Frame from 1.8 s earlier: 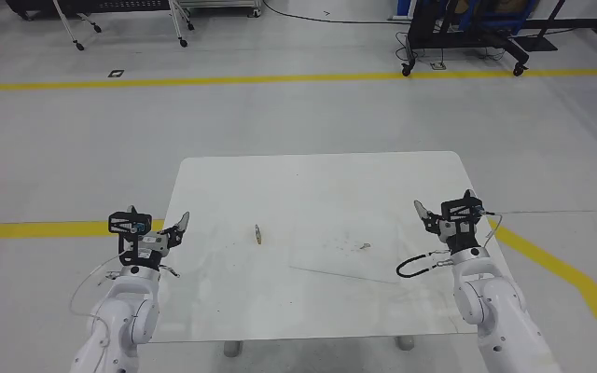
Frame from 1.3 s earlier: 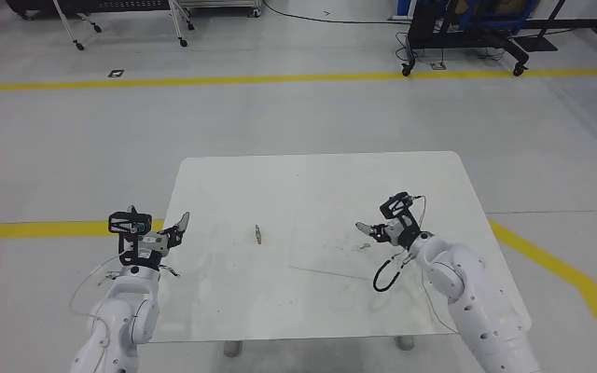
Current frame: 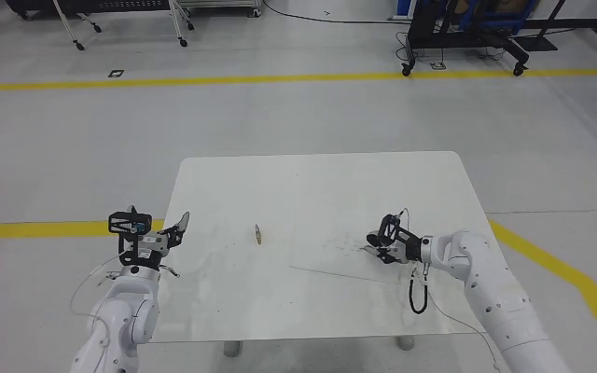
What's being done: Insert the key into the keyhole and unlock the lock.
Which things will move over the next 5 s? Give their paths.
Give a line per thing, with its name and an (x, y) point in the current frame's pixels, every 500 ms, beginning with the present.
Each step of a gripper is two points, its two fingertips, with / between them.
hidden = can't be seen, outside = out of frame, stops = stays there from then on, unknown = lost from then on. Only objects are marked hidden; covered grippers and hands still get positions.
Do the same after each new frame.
small silver key: (365, 246) (367, 243) (367, 244) (367, 244) (367, 244) (367, 244) (367, 244) (373, 233) (372, 225) (364, 216) (348, 213)
thin clear plastic strip: (342, 274) (343, 271) (343, 271) (343, 271) (343, 271) (343, 271) (345, 271) (348, 266) stops
robot's left gripper: (133, 208)/(194, 215) (133, 208)/(194, 215) (133, 208)/(194, 215) (220, 195)/(267, 224) (246, 196)/(288, 228) (311, 205)/(339, 246) (308, 207)/(335, 245) (308, 210)/(335, 248) (307, 203)/(338, 239) (295, 178)/(315, 210) (297, 188)/(311, 215)
robot's right gripper: (363, 251)/(367, 239) (366, 244)/(366, 243) (366, 244)/(366, 244) (366, 244)/(366, 244) (366, 244)/(366, 244) (366, 244)/(366, 244) (366, 244)/(366, 244) (372, 233)/(372, 232) (377, 227)/(378, 227) (362, 209)/(362, 209) (356, 213)/(356, 213)

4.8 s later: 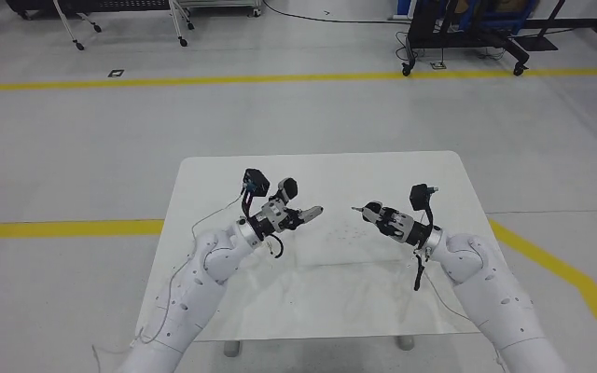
small silver key: (358, 209) (333, 218) (331, 222) (330, 221) (328, 221) (327, 223) (327, 226) (328, 226) (329, 225) (331, 223) (336, 219)
robot's left gripper: (294, 183)/(322, 213) (303, 191)/(308, 211) (319, 207)/(323, 223) (326, 215)/(329, 224) (328, 220)/(328, 220) (326, 224)/(327, 224) (329, 226)/(329, 226) (329, 225)/(329, 225) (328, 223)/(328, 224) (328, 224)/(328, 224) (313, 198)/(321, 221)
robot's right gripper: (361, 209)/(361, 209) (338, 217)/(338, 217) (335, 220)/(334, 220) (330, 222)/(330, 222) (331, 221)/(331, 220) (334, 225)/(332, 221) (330, 226)/(329, 224) (330, 225)/(330, 224) (333, 225)/(331, 222) (333, 223)/(333, 223) (343, 215)/(343, 215)

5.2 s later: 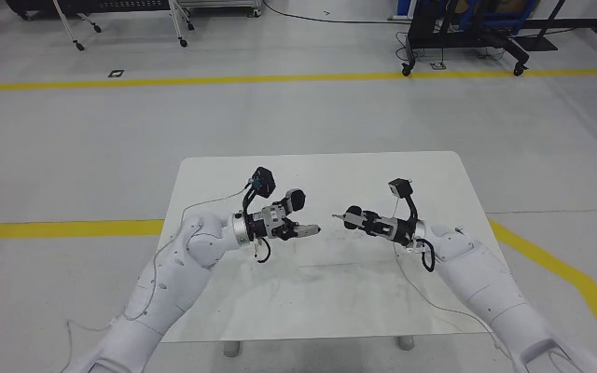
small silver key: (339, 216) (339, 216) (339, 216) (339, 216) (339, 216) (339, 216) (333, 207) (325, 193) (321, 187) (323, 183) (317, 193)
brass padlock: (258, 234) (258, 234) (258, 234) (258, 234) (259, 236) (259, 233) (265, 217) (276, 206) (287, 205) (295, 206) (295, 209)
robot's left gripper: (303, 196)/(318, 232) (241, 230)/(282, 255) (238, 232)/(272, 245) (248, 229)/(264, 235) (256, 229)/(259, 230) (255, 226)/(256, 226) (259, 214)/(259, 214) (274, 191)/(274, 191) (287, 194)/(287, 194) (305, 200)/(305, 200) (304, 206)/(304, 205)
robot's right gripper: (343, 215)/(343, 215) (343, 215)/(343, 215) (343, 215)/(343, 215) (343, 215)/(343, 215) (343, 215)/(343, 215) (343, 215)/(343, 215) (343, 215)/(343, 215) (331, 190)/(331, 190) (327, 188)/(327, 188) (331, 182)/(331, 182) (315, 186)/(315, 186)

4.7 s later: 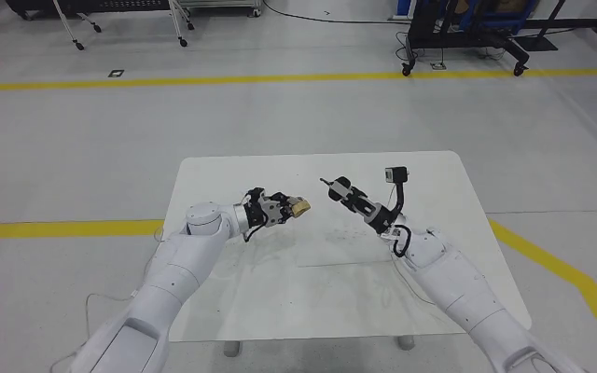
small silver key: (326, 182) (312, 200) (305, 207) (306, 226) (309, 233) (310, 232) (311, 231) (312, 230) (310, 223) (309, 215) (310, 212)
brass padlock: (298, 206) (293, 212) (292, 215) (297, 222) (300, 224) (302, 225) (303, 226) (304, 226) (302, 218) (301, 211) (301, 207)
robot's left gripper: (305, 201)/(305, 200) (301, 209)/(301, 208) (299, 211)/(299, 210) (304, 221)/(304, 220) (306, 219)/(306, 219) (308, 223)/(308, 222) (309, 223)/(309, 222) (309, 223)/(309, 223) (311, 223)/(311, 223) (309, 214)/(309, 213) (302, 196)/(302, 195)
robot's right gripper: (331, 182)/(331, 182) (311, 199)/(311, 198) (308, 207)/(308, 206) (306, 230)/(306, 229) (312, 236)/(312, 236) (311, 235)/(311, 235) (313, 233)/(313, 233) (314, 232)/(314, 232) (314, 231)/(313, 230) (322, 243)/(315, 204) (316, 246)/(317, 199)

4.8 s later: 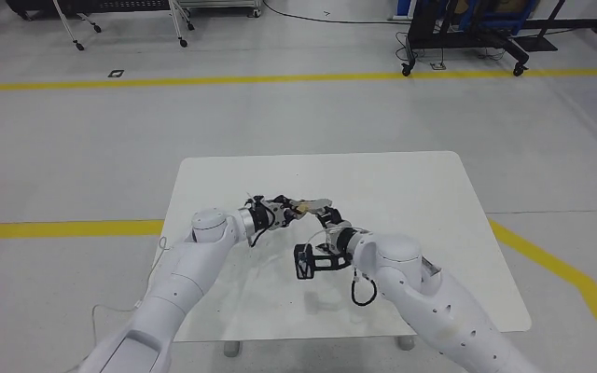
small silver key: (309, 211) (312, 213) (314, 217) (317, 217) (321, 211) (320, 212) (320, 214) (320, 214) (321, 213) (325, 213) (331, 211)
brass padlock: (299, 207) (304, 206) (307, 207) (310, 208) (311, 206) (311, 206) (312, 207) stops
robot's right gripper: (319, 249)/(314, 199) (320, 252)/(317, 236) (314, 238)/(314, 238) (316, 230)/(316, 230) (318, 247)/(320, 205) (320, 243)/(327, 193) (321, 220)/(322, 209) (322, 217)/(323, 210) (323, 219)/(324, 210) (325, 214)/(325, 214) (329, 212)/(329, 211)

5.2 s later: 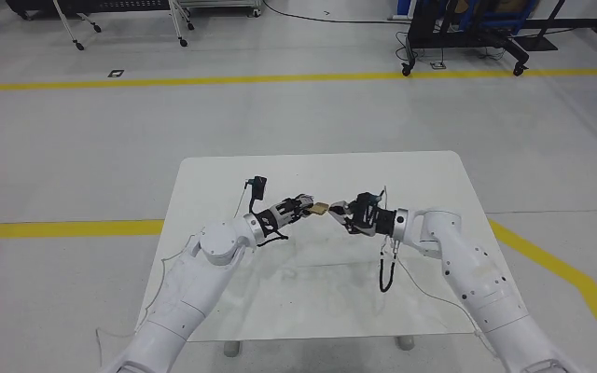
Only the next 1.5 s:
small silver key: (329, 211) (333, 229) (332, 245) (329, 252)
brass padlock: (315, 207) (321, 222) (322, 237) (320, 242)
robot's left gripper: (313, 198)/(313, 198) (316, 206)/(316, 205) (324, 230)/(325, 230) (301, 228)/(328, 213)
robot's right gripper: (327, 212)/(327, 211) (340, 232)/(358, 180) (345, 233)/(365, 178) (345, 233)/(365, 178)

